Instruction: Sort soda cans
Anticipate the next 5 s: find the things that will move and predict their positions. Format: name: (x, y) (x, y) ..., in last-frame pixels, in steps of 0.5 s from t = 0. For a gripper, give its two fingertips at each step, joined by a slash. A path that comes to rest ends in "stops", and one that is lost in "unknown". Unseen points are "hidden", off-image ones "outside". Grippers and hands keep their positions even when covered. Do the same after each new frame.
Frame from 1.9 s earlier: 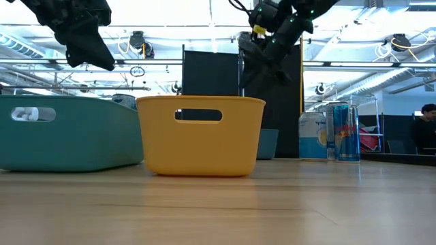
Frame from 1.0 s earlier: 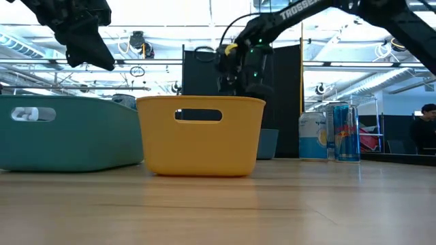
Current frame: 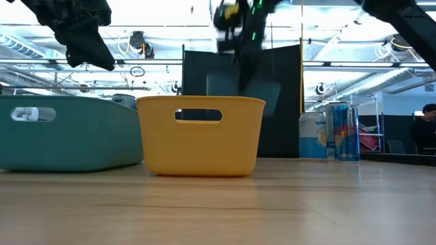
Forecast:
blue-gray plastic basket: (243, 97) (260, 58) (293, 61) (337, 92) (359, 136) (357, 139) (349, 139) stops
robot's right gripper: (240, 92)/(240, 92) (259, 45)/(259, 45) (350, 52)/(350, 52) (387, 97)/(387, 97) (397, 137)/(397, 137) (374, 141)/(374, 141) (372, 141)/(372, 141) (374, 141)/(371, 141) (371, 136)/(363, 135) (387, 109)/(377, 109) (356, 33)/(353, 36)

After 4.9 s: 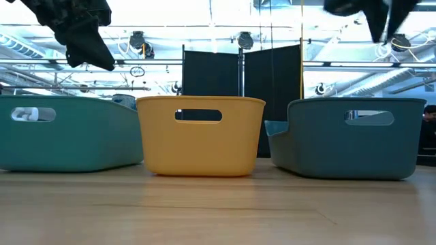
robot's left gripper: (115, 67)/(115, 61) (115, 67)/(115, 61) (115, 67)/(115, 61) (115, 67)/(115, 61) (118, 65)/(119, 60) (124, 59)/(125, 54) (126, 60)/(128, 56) (131, 54)/(133, 48) stops
robot's right gripper: (379, 46)/(370, 48) (316, 25)/(319, 27) (304, 32)/(308, 34) (289, 41)/(311, 50) (283, 41)/(312, 53) (281, 40)/(310, 53) (276, 45)/(302, 56) (284, 100)/(302, 102) (302, 115)/(309, 114) (317, 124)/(318, 122) (319, 124)/(319, 122)

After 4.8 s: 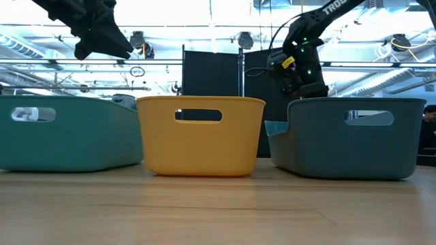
white and blue Spindrift can: hidden hidden hidden (286, 66) (283, 37) (323, 77) (330, 116) (324, 126) (322, 127) (319, 128) (318, 128)
robot's right gripper: (319, 125)/(320, 122) (318, 124)/(320, 122) (300, 101)/(304, 102) (278, 49)/(289, 56) (276, 16)/(294, 29) (317, 67)/(338, 69) (313, 103)/(336, 103) (306, 108)/(329, 109) (314, 107)/(342, 106) (315, 100)/(344, 101) (284, 64)/(307, 69)

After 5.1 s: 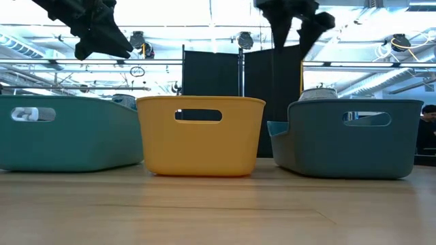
blue Red Bull can: (347, 133) (347, 133) (347, 133) (347, 133) (347, 133) (347, 133) (347, 133) (347, 133) (346, 128) (298, 90) (238, 44)
robot's right gripper: (276, 60)/(297, 64) (246, 50)/(264, 58) (247, 50)/(268, 59) (244, 52)/(272, 62) (288, 73)/(320, 70) (326, 86)/(360, 79) (328, 107)/(362, 103) (330, 119)/(358, 116) (337, 119)/(355, 118) (299, 74)/(315, 78) (236, 29)/(250, 41)

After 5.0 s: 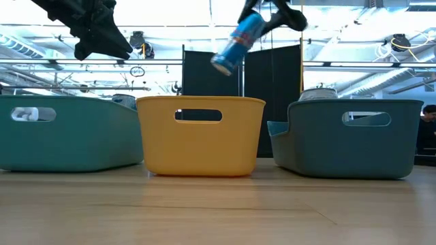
blue Red Bull can: (238, 44) (225, 56) (219, 88) (222, 105) (223, 117) (222, 121) stops
robot's left gripper: (130, 55)/(132, 49) (130, 55)/(132, 49) (130, 55)/(132, 49) (130, 55)/(132, 49) (130, 55)/(132, 49) (130, 55)/(132, 49) (130, 55)/(132, 49) (130, 55)/(132, 49) (129, 56)/(132, 50) (121, 67)/(130, 52) (121, 68)/(130, 48)
robot's right gripper: (236, 29)/(250, 41) (216, 44)/(233, 52) (210, 78)/(229, 81) (213, 103)/(234, 102) (210, 102)/(235, 103) (212, 95)/(237, 97) (213, 73)/(238, 78) (217, 59)/(238, 66) stops

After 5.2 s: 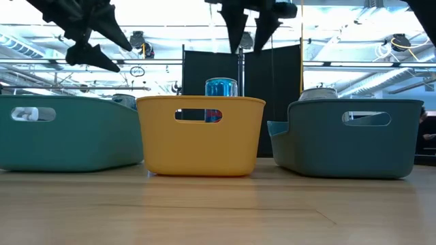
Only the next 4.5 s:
robot's left gripper: (121, 68)/(132, 48) (121, 68)/(134, 48) (115, 61)/(131, 47) (113, 76)/(132, 72) (118, 93)/(137, 91) (118, 100)/(135, 99) (119, 100)/(134, 98) (114, 99)/(129, 98) stops
robot's right gripper: (234, 59)/(254, 59) (268, 68)/(282, 62) (277, 50)/(285, 67) stops

